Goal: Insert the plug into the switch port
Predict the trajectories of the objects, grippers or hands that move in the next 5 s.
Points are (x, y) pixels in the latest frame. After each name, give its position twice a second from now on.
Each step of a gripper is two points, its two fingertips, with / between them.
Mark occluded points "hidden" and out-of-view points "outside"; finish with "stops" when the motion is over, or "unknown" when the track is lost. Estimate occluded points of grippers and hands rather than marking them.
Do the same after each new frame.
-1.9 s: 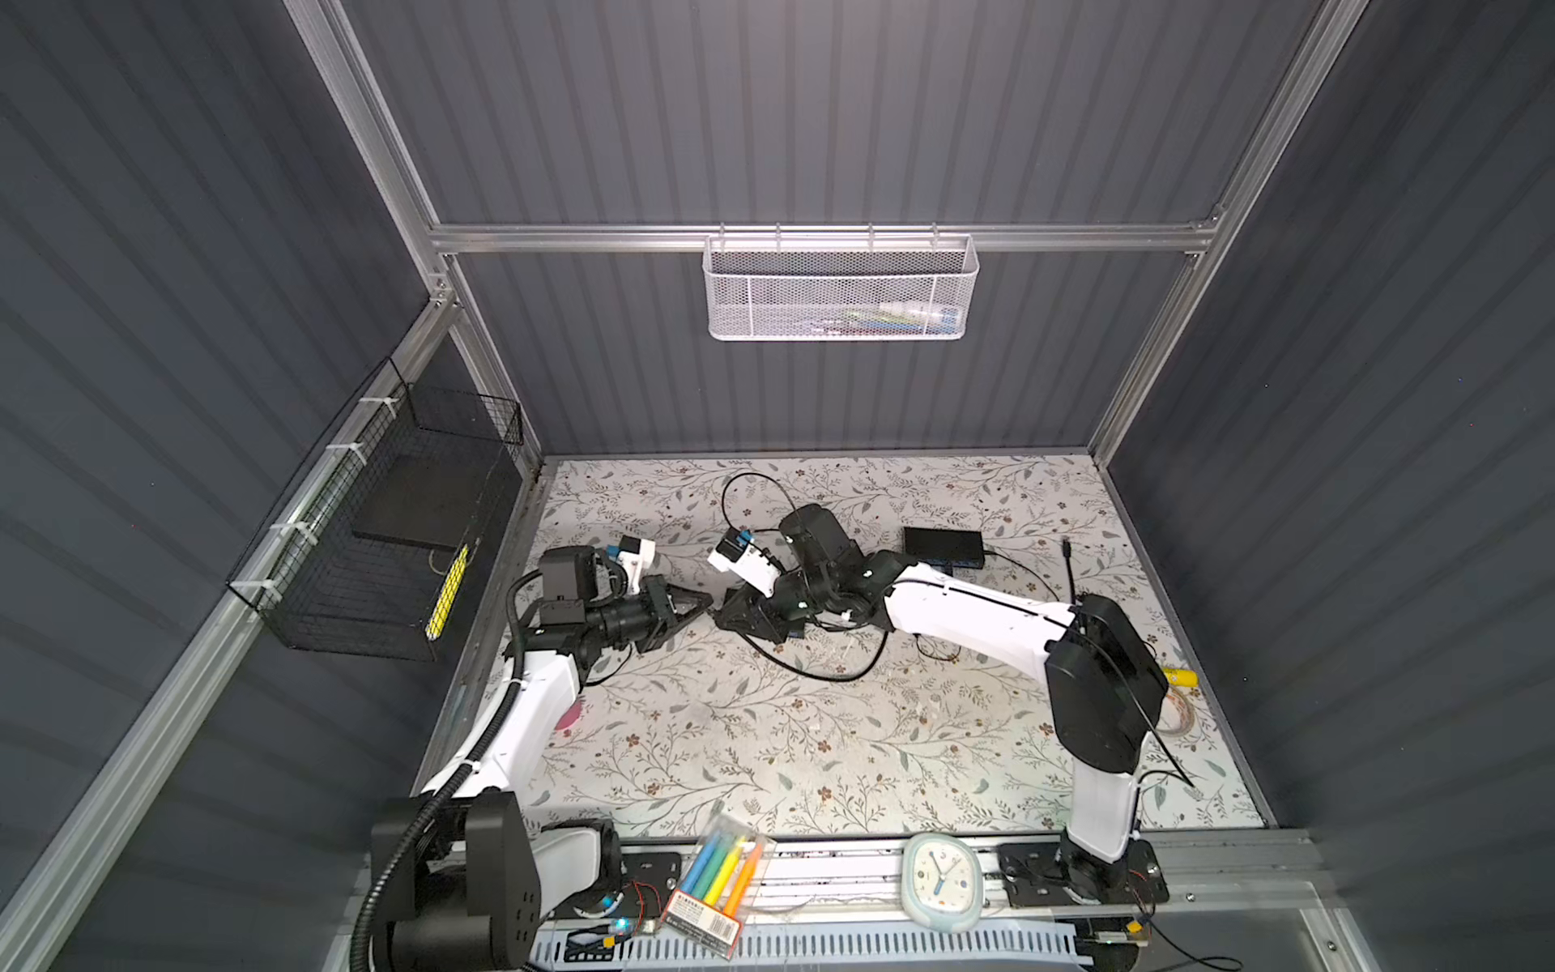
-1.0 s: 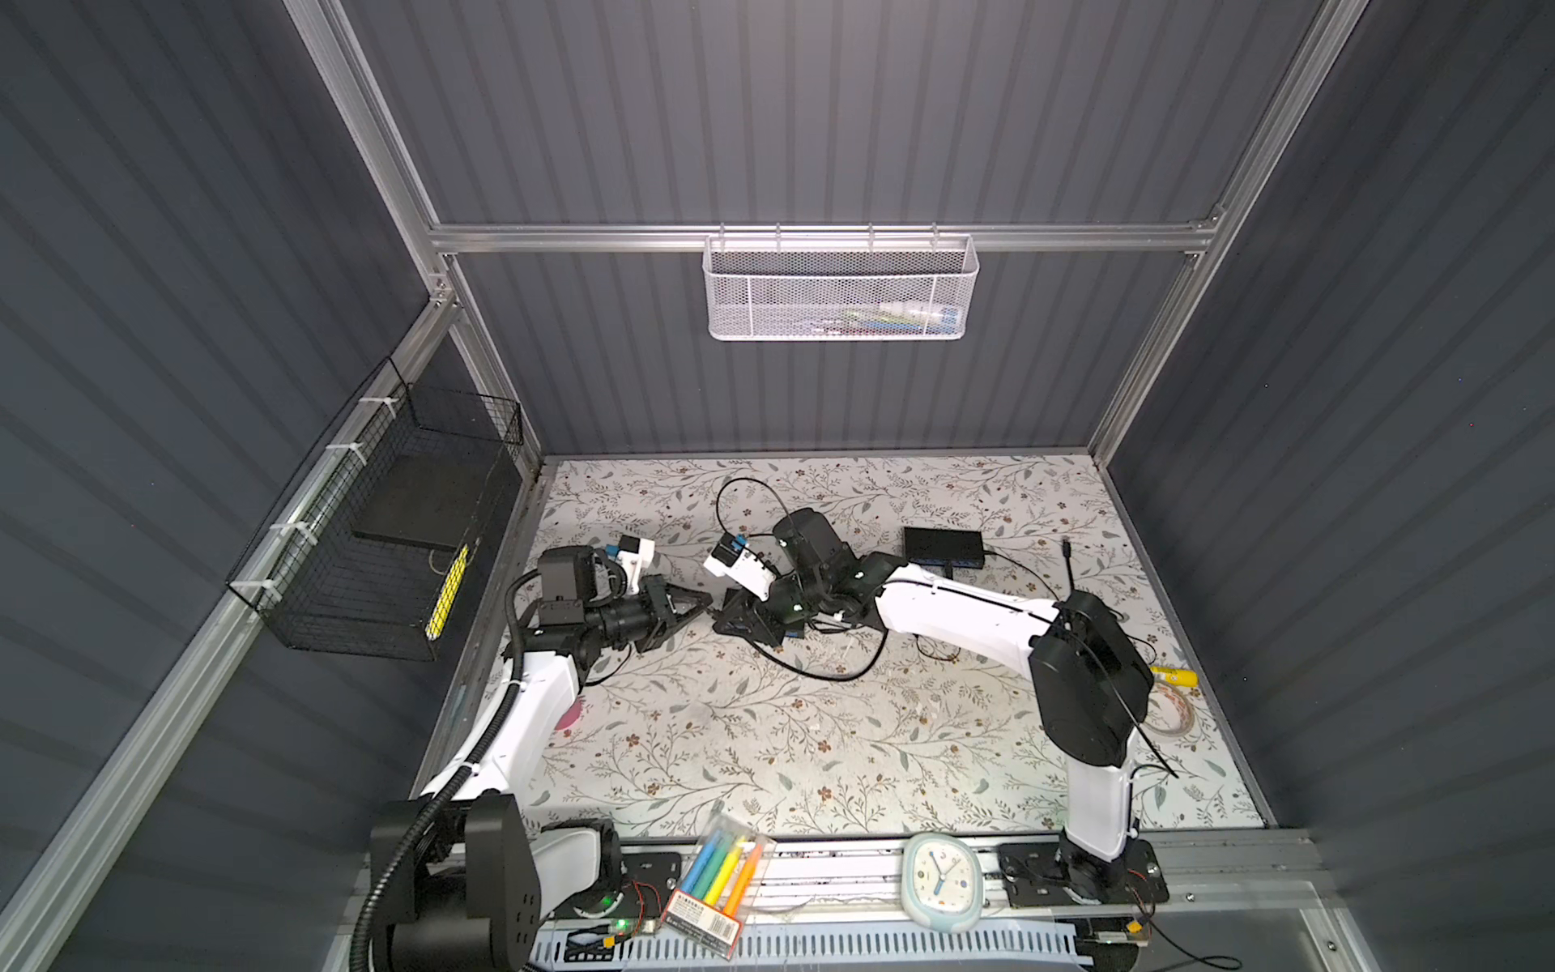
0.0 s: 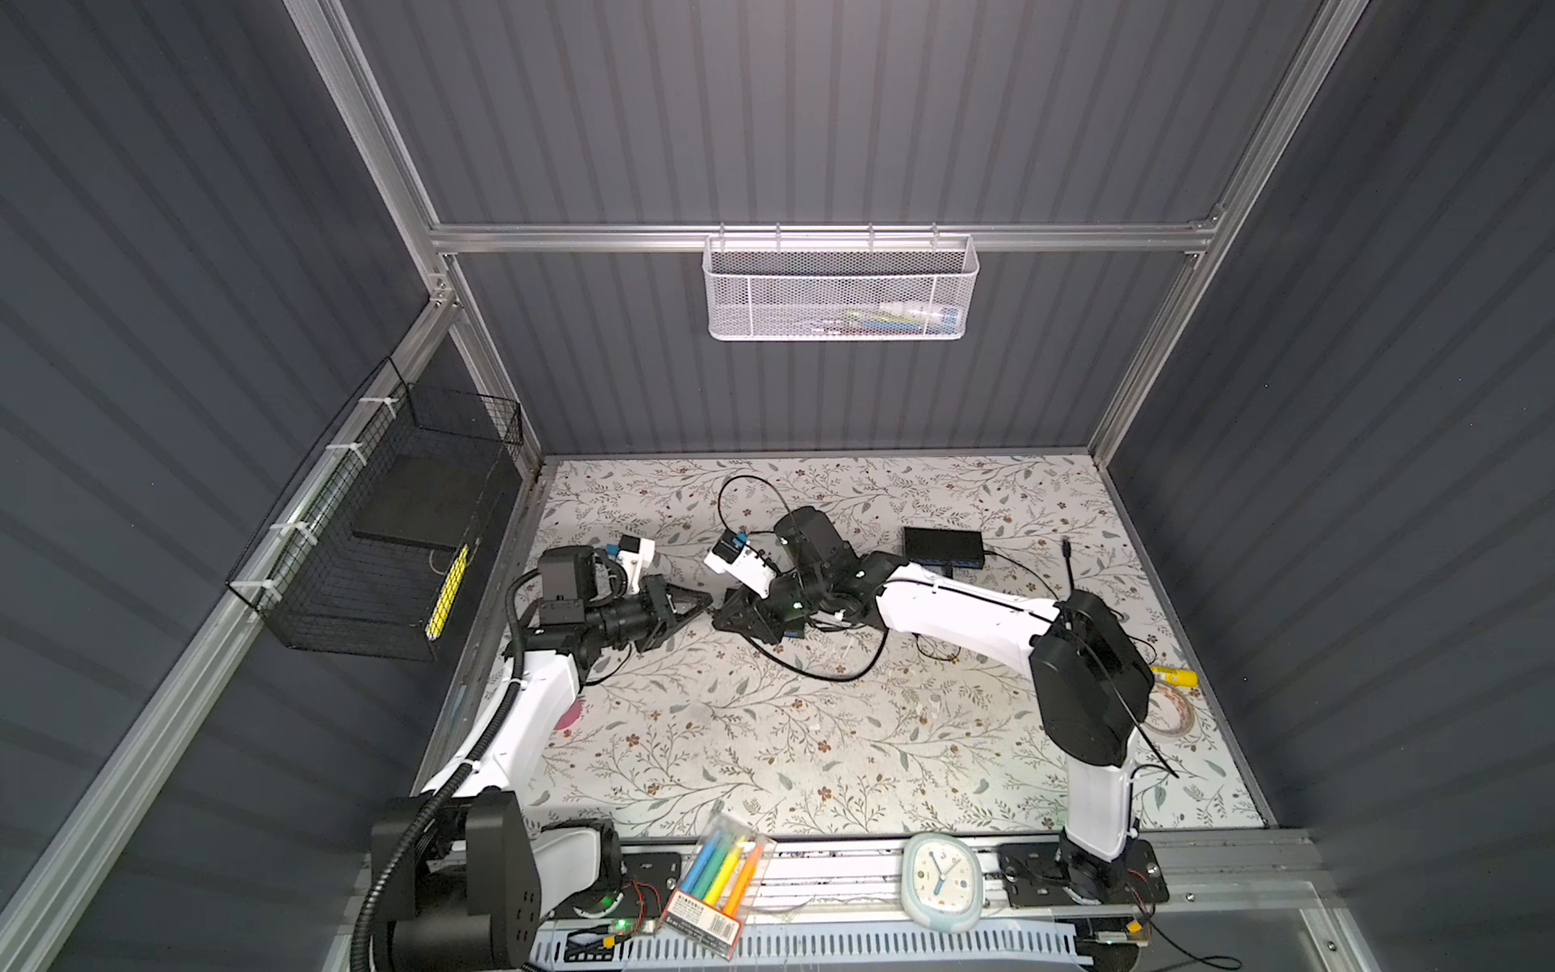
black network switch: (763, 612) (763, 612) (763, 612) (763, 612) (761, 612) (739, 622) (729, 627) (719, 632) stops
black network cable with plug: (831, 651) (848, 651) (892, 644) (892, 646) (882, 646) (855, 639) (856, 639) (858, 639) (850, 654) stops
robot's left gripper: (710, 601)/(711, 599) (702, 607)/(713, 594) (693, 611)/(708, 595) (714, 618)/(728, 603) (720, 605)/(733, 591) (695, 633)/(707, 616) (658, 608)/(671, 591) (667, 594)/(681, 580) (683, 606)/(697, 593) (698, 602)/(711, 591) (705, 615)/(718, 605)
robot's right gripper: (715, 625)/(717, 619) (739, 614)/(741, 611) (819, 578)/(824, 576) (819, 597)/(824, 596) (807, 600)/(811, 599) (772, 598)/(777, 597) (758, 601)/(762, 599) (774, 627)/(778, 623) (764, 665)/(767, 661) (752, 663)/(756, 659) (748, 663)/(751, 659)

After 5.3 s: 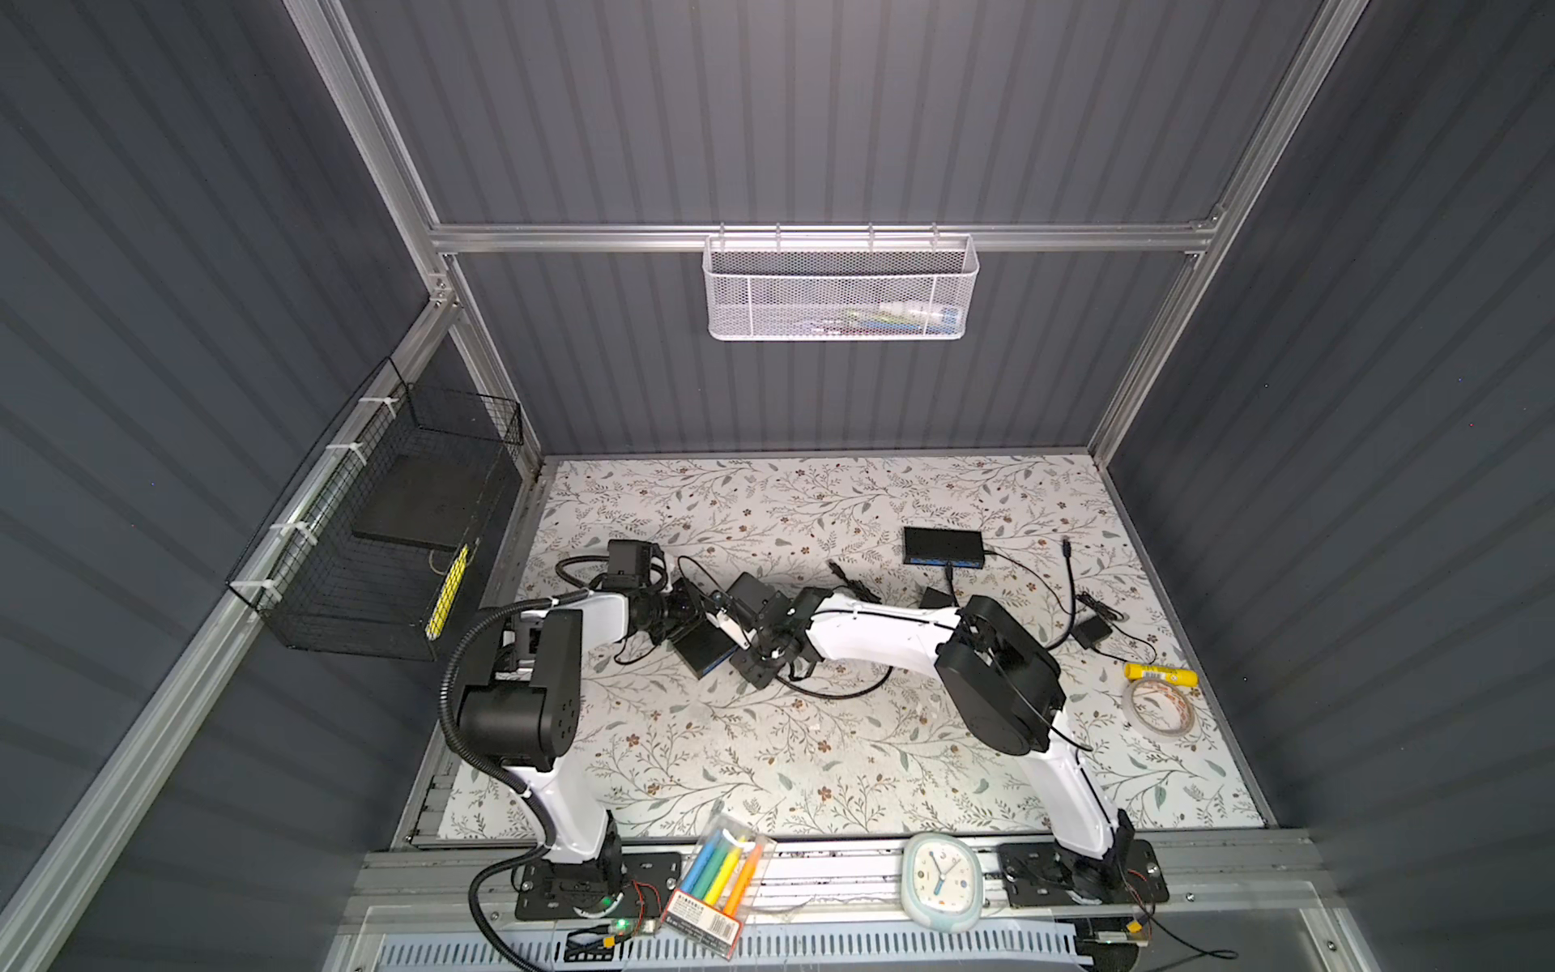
black network switch: (714, 639) (714, 639) (714, 639) (714, 637) (714, 633) (714, 630) (716, 627) (718, 622) (708, 613) (642, 629) (632, 637)
black network cable with plug: (841, 654) (841, 654) (838, 654) (840, 651) (841, 647) (841, 642) (841, 638) (841, 632) (827, 624) (761, 622) (753, 622)
small black power adapter: (935, 600) (935, 600) (935, 600) (935, 600) (935, 600) (935, 600) hidden hidden hidden (894, 595) (855, 583)
robot's left gripper: (704, 618)/(718, 608) (705, 618)/(718, 608) (706, 617)/(719, 607) (709, 615)/(721, 605) (713, 607)/(724, 599) (720, 600)/(730, 592) (720, 599)/(729, 592) (705, 605)/(715, 597) (628, 583)/(650, 567) (567, 626)/(593, 604) (561, 630)/(593, 602)
robot's right gripper: (749, 663)/(753, 659) (750, 662)/(754, 658) (747, 658)/(751, 655) (746, 657)/(751, 654) (749, 649)/(753, 645) (749, 645)/(753, 641) (749, 641)/(753, 637) (753, 635)/(756, 631) (743, 625)/(747, 621) (661, 646)/(666, 640) (733, 614)/(755, 593)

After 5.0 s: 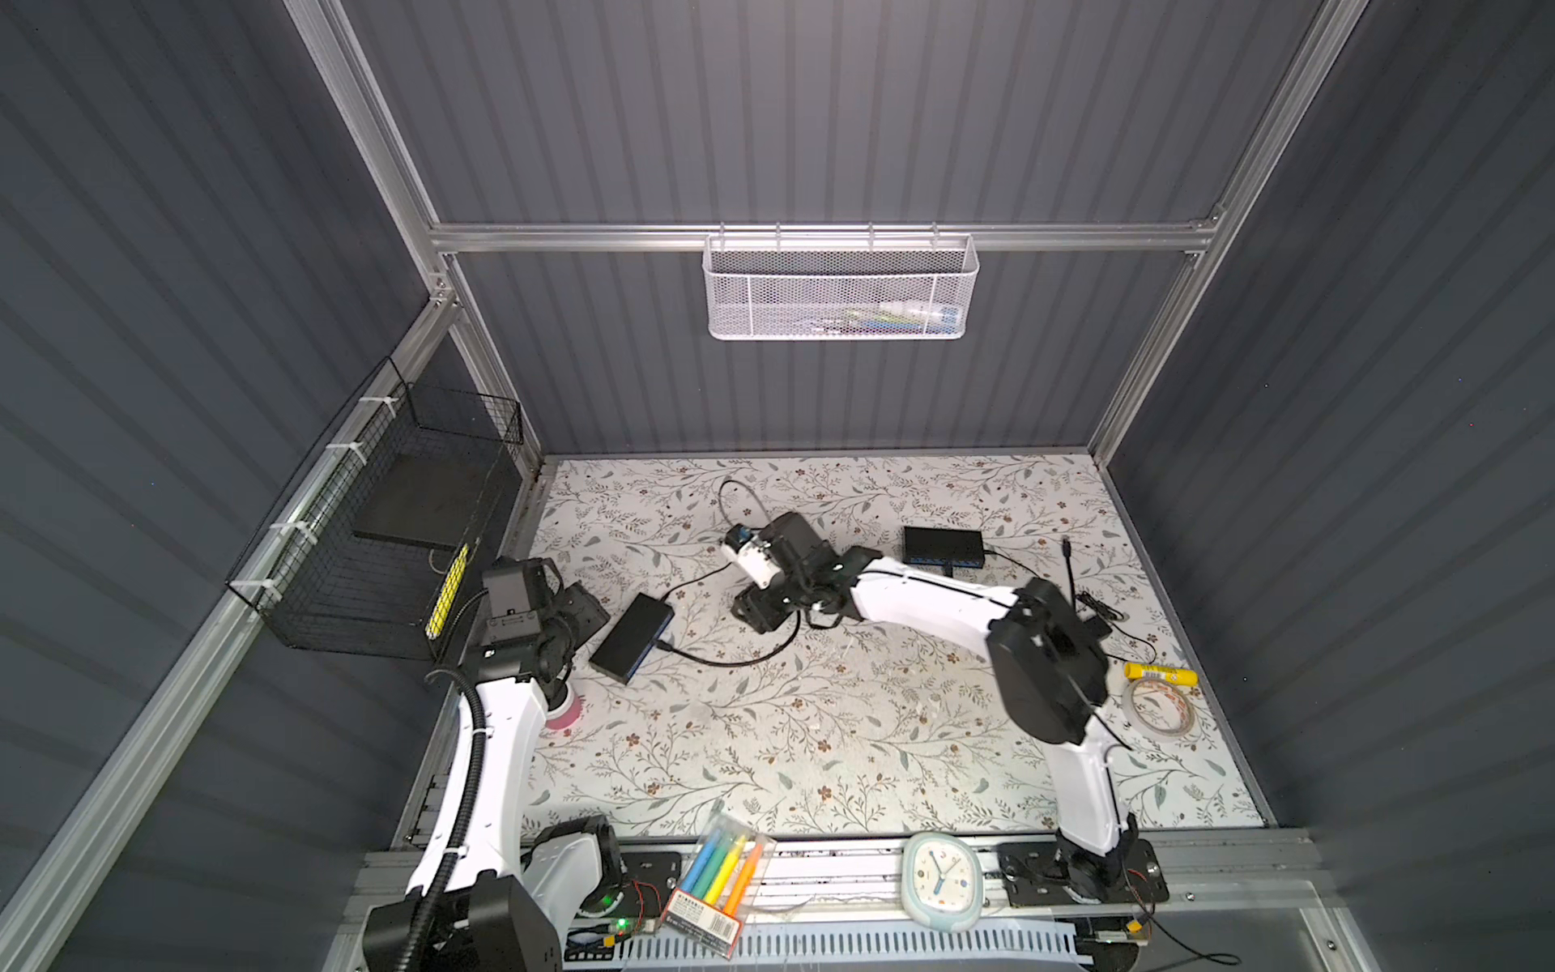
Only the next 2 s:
robot's left gripper: (561, 630)/(593, 602) (547, 633)/(602, 598) (561, 629)/(618, 607) (587, 596)/(642, 584) (588, 596)/(644, 585)
robot's right gripper: (733, 614)/(755, 593) (962, 562)/(1012, 558) (1021, 590)/(1072, 597) (1013, 578)/(1066, 583) (1012, 576)/(1069, 581)

